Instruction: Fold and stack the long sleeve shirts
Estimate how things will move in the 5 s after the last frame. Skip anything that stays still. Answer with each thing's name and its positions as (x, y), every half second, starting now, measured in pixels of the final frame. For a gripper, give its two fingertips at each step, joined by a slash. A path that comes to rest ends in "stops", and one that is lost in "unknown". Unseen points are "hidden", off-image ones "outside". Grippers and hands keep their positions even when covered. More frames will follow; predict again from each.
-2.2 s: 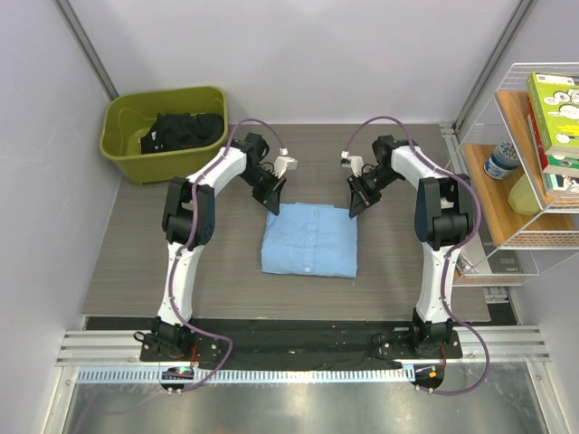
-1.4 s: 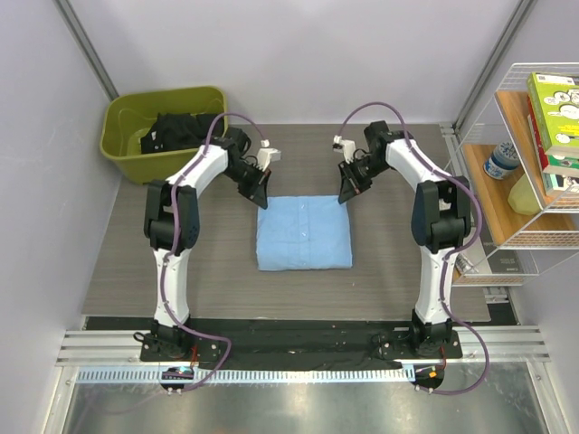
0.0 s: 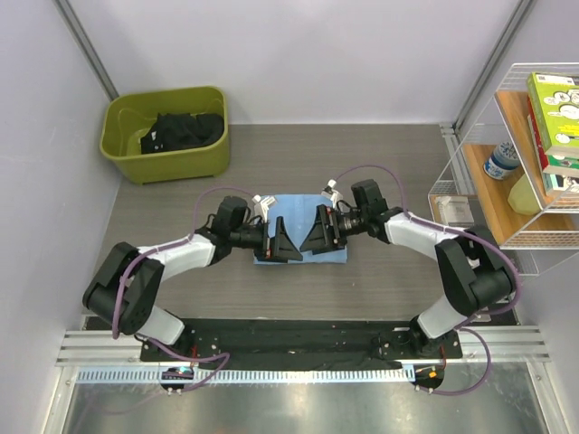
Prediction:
light blue collared shirt: (299, 230) (300, 231) (300, 231) (305, 230) (320, 229) (319, 232) (318, 233) (318, 232) (316, 232) (301, 227) (245, 212)
robot's left gripper: (287, 259)/(302, 256) (270, 253)/(284, 243) (279, 218)/(293, 220) (273, 211)/(288, 200) (287, 249)/(304, 248) (250, 236)/(266, 229) (268, 245)/(277, 235) (277, 237)/(284, 229) (285, 232)/(290, 225) (273, 228)/(274, 227) (217, 174)/(218, 174)
robot's right gripper: (301, 248)/(313, 251) (309, 249)/(318, 257) (314, 210)/(323, 212) (307, 198)/(317, 206) (290, 201)/(302, 197) (282, 221)/(289, 207) (312, 246)/(317, 241) (309, 243)/(314, 238) (308, 243)/(313, 238) (321, 227)/(328, 225) (341, 223)/(348, 221)

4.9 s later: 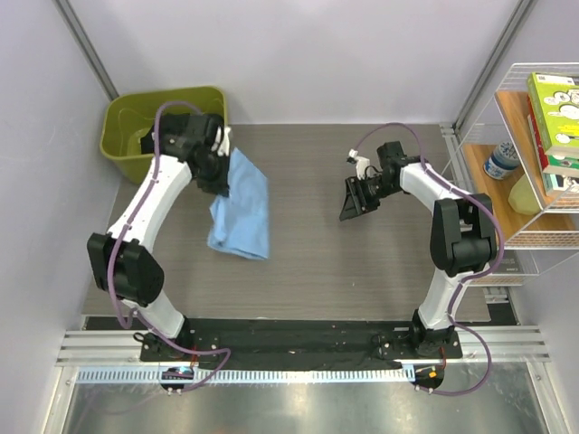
light blue collared shirt: (242, 209) (256, 220) (278, 226) (280, 227) (282, 226) (294, 230) (298, 231) (312, 247) (316, 250) stops
robot's left gripper: (227, 195)/(228, 195) (267, 212)/(267, 212) (304, 223)/(316, 233) (266, 182)/(281, 193) (264, 231)/(269, 239) (324, 262)/(332, 271) (259, 193)/(271, 199) (269, 264)/(277, 268) (264, 209)/(276, 214) (271, 230)/(280, 233) (271, 233)/(279, 235)
robot's right gripper: (340, 219)/(347, 217) (349, 221)/(356, 221) (355, 227)/(364, 228) (343, 220)/(352, 223) (324, 219)/(325, 219) (317, 191)/(321, 191) (341, 203)/(346, 201) (355, 215)/(359, 214) (355, 215)/(361, 211) (349, 226)/(355, 220) (352, 231)/(359, 224)

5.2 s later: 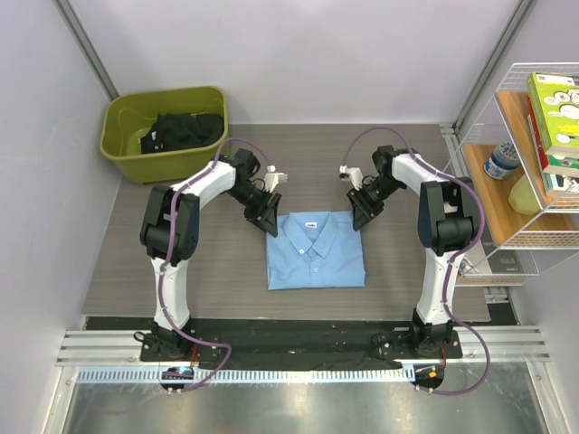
light blue collared shirt: (316, 250) (314, 246) (311, 240) (308, 235) (308, 234) (322, 217) (346, 187) (370, 157) (374, 147) (373, 144) (372, 142)
robot's left gripper: (271, 233)/(277, 235) (271, 231)/(271, 231) (267, 223)/(267, 223) (257, 214)/(267, 218) (224, 196)/(252, 206) (204, 206)/(233, 215) (196, 206)/(225, 214) (193, 207)/(223, 216) (190, 215)/(219, 225) (195, 199)/(225, 208) (215, 147)/(243, 156)
robot's right gripper: (354, 229)/(357, 227) (353, 224)/(353, 224) (350, 210)/(350, 210) (347, 209)/(359, 204) (315, 227)/(338, 211) (290, 247)/(316, 234) (349, 181)/(373, 175) (362, 171)/(382, 160) (355, 155)/(378, 146) (357, 138)/(380, 128) (366, 107)/(395, 95)

